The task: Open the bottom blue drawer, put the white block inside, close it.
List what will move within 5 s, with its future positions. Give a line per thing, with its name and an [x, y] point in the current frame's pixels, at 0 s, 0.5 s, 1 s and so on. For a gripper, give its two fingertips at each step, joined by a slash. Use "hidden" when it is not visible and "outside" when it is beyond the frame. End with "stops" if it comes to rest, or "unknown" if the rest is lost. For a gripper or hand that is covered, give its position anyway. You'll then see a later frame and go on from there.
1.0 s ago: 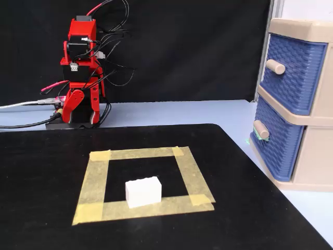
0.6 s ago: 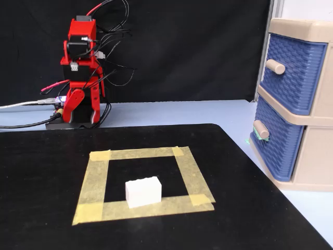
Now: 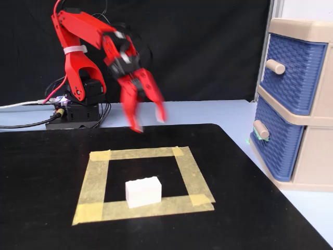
white block: [144, 192] [144, 192] [144, 192] [144, 192] [144, 192] [144, 192] [143, 191] [142, 190] [153, 161] [197, 53] hidden
blue drawer with green-marked handle: [312, 137] [312, 137] [314, 137] [314, 137] [253, 133] stops
red robot gripper: [140, 132]/[162, 122] [233, 141]/[241, 116] [258, 138]/[264, 110] [265, 144]/[270, 124] [195, 137]/[202, 122] [163, 114]/[181, 102] [149, 135]/[168, 130] [141, 166]/[156, 170] [145, 166]/[159, 173] [194, 72]/[218, 62] [219, 100]/[246, 88]

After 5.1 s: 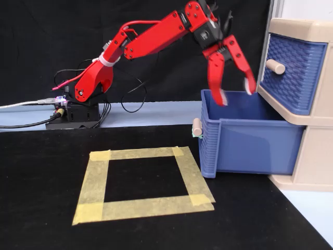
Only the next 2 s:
blue drawer with green-marked handle: [252, 133] [264, 134] [310, 137] [314, 137] [314, 137]
red robot gripper: [224, 105]/[251, 94] [169, 104]/[198, 103] [217, 119]/[246, 108] [135, 77]/[166, 69] [67, 120]/[94, 120]

